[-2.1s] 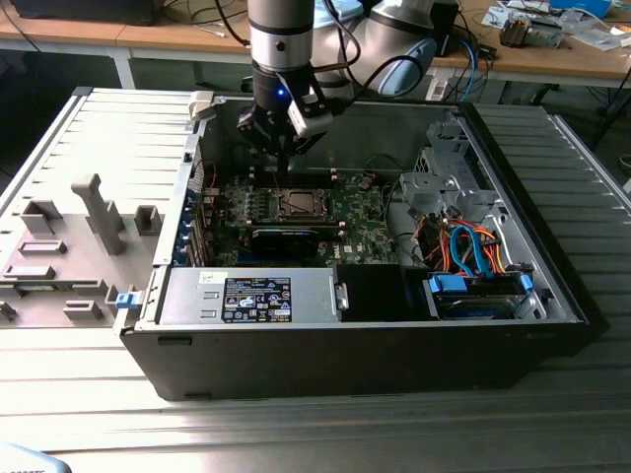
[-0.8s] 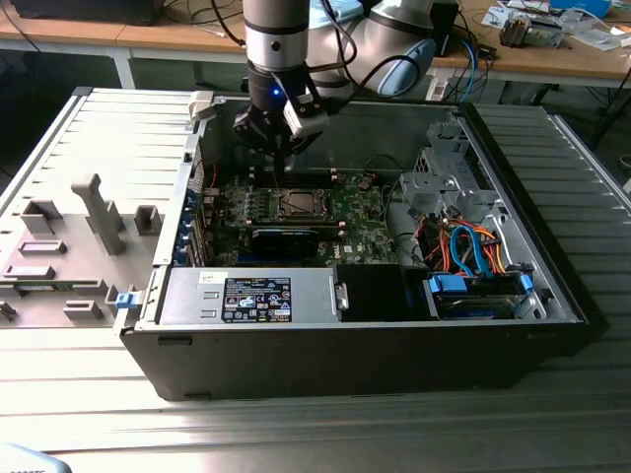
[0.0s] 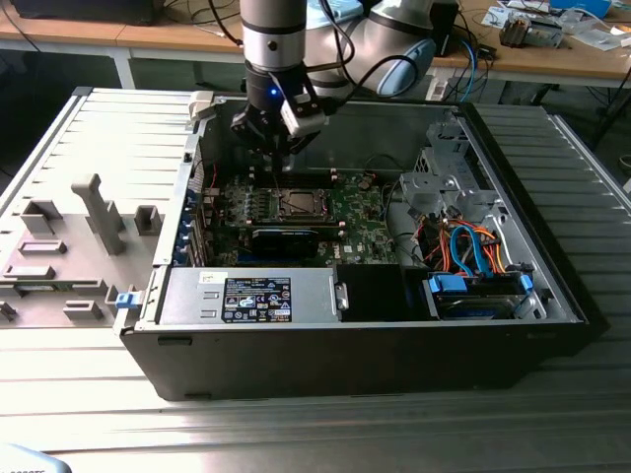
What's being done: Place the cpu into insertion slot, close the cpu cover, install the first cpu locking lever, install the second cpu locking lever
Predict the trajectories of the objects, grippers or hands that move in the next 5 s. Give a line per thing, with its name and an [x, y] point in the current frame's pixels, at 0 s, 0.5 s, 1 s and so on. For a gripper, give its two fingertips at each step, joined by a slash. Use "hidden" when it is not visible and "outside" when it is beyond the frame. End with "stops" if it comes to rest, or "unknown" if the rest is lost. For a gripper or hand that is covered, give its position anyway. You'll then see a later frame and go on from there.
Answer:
gripper: [278, 174]/[278, 174] [275, 174]/[275, 174] [273, 174]/[273, 174] [272, 174]/[272, 174] [271, 174]/[270, 174] [269, 174]/[269, 174] [263, 172]/[263, 172] [263, 171]/[262, 171] [263, 168]/[262, 168] stops

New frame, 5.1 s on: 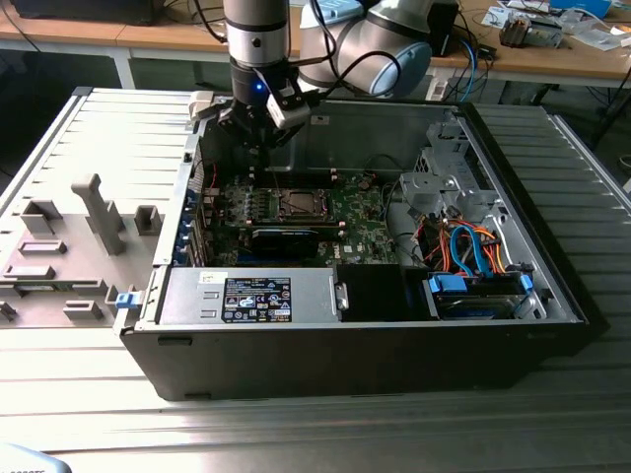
metal CPU locking lever: [275, 178] [276, 178] [276, 178] [276, 177] [277, 177] [278, 177] [279, 176] [284, 177] [290, 178] [297, 178] [298, 178]
gripper: [265, 166]/[265, 166] [266, 166]/[266, 166] [267, 166]/[266, 166] [268, 166]/[267, 166] [269, 166]/[268, 166] [271, 167]/[271, 167] [273, 167]/[273, 167] [275, 167]/[275, 167] [277, 167]/[277, 167] stops

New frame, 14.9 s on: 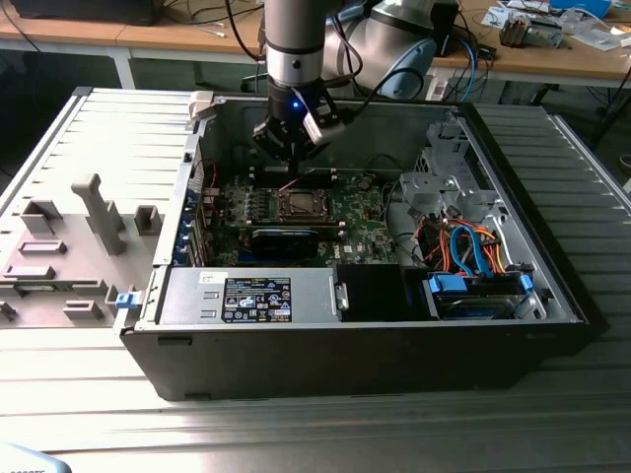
metal CPU locking lever: [298, 178] [298, 178] [298, 178] [298, 179] [299, 181] [301, 184] [302, 187] stops
gripper: [294, 177]/[293, 177] [294, 178]/[294, 178] [294, 178]/[293, 178] [294, 178]/[293, 178] [297, 178]/[297, 178] [301, 181]/[301, 181] [304, 184]/[304, 184] [307, 186]/[307, 186] [308, 188]/[308, 188] [310, 189]/[309, 189] [313, 190]/[313, 190]

